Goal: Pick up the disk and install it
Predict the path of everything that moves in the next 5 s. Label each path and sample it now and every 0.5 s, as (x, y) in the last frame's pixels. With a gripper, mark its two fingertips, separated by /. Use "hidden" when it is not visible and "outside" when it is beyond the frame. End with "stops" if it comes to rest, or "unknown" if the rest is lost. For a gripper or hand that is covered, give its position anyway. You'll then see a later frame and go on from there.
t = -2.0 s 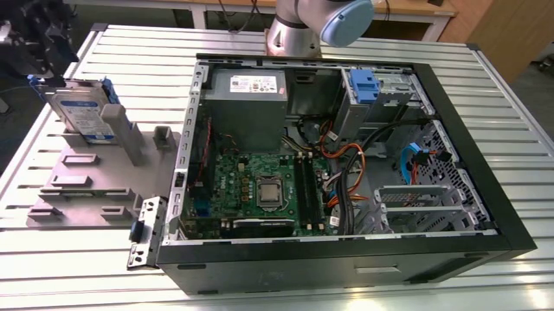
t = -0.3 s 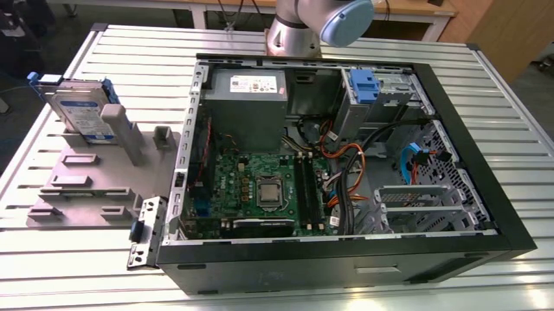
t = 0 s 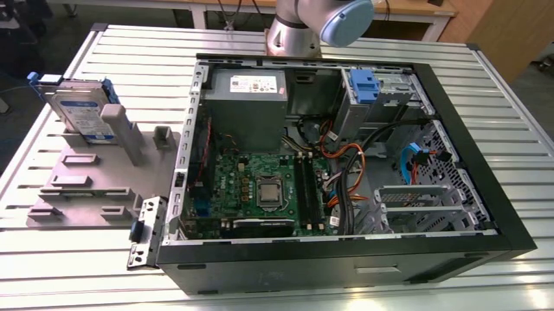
gripper: (51, 26)/(35, 49) (44, 14)/(27, 37) (37, 1)/(19, 24) outside/(10, 9) outside outside/(4, 1) outside/(5, 2) outside/(6, 3) outside/(7, 5) outside/(9, 8) outside/(11, 11)

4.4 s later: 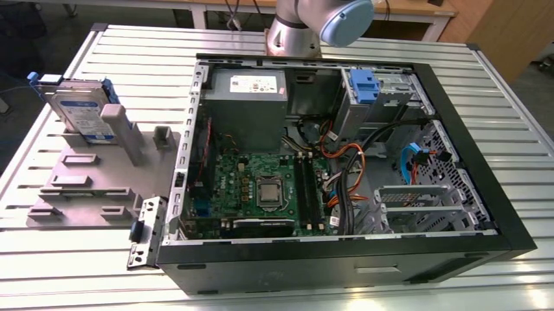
gripper: outside/(8, 7) outside/(10, 10) outside/(12, 13) outside/(14, 16) outside/(16, 19) outside/(17, 21) (37, 2)/(19, 24) (38, 3)/(20, 26) stops

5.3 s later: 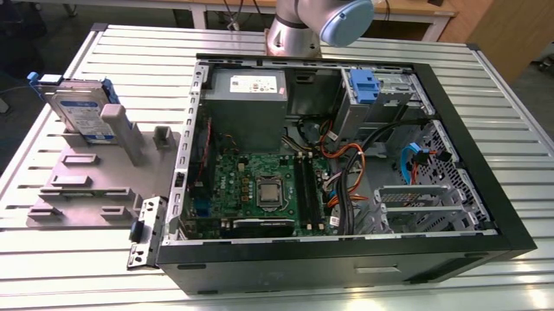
gripper: (40, 7)/(23, 30) (41, 8)/(24, 31) (41, 9)/(24, 32) (42, 10)/(25, 32) (43, 11)/(25, 34) (43, 12)/(26, 35) (44, 14)/(27, 36) (46, 17)/(29, 39) stops

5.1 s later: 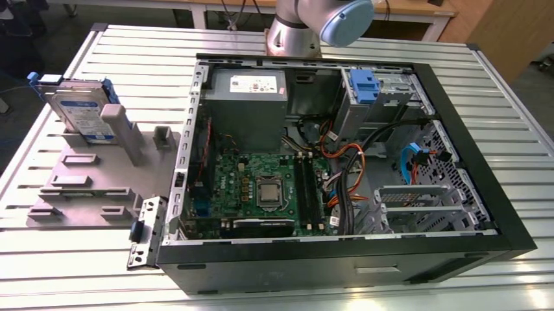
gripper: (47, 20)/(31, 42) (49, 23)/(33, 46) (51, 26)/(35, 49) (53, 30)/(38, 53) (55, 33)/(40, 56) (55, 33)/(40, 56) (55, 33)/(40, 56) (56, 35)/(41, 58) (58, 38)/(43, 61) (60, 42)/(45, 65) (61, 44)/(47, 67)

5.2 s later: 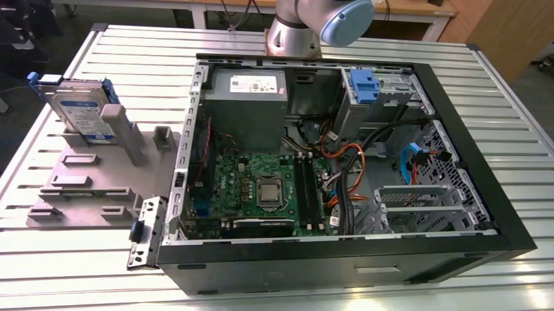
gripper: (61, 45)/(48, 68) (63, 48)/(50, 71) (66, 53)/(53, 76) (69, 58)/(56, 81) (70, 60)/(57, 83) (71, 61)/(58, 84) (71, 62)/(59, 85) (71, 63)/(59, 85) (73, 65)/(60, 88) (75, 69)/(63, 92) (77, 73)/(66, 96)

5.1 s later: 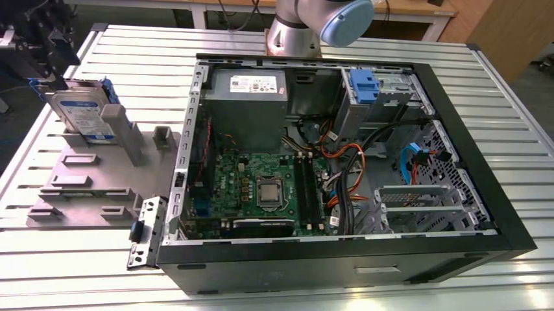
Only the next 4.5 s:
gripper: (78, 74)/(66, 96) (79, 76)/(68, 99) (81, 79)/(70, 102) (82, 82)/(71, 104) (82, 83)/(71, 106) (83, 86)/(72, 109) (84, 88)/(73, 111) stops

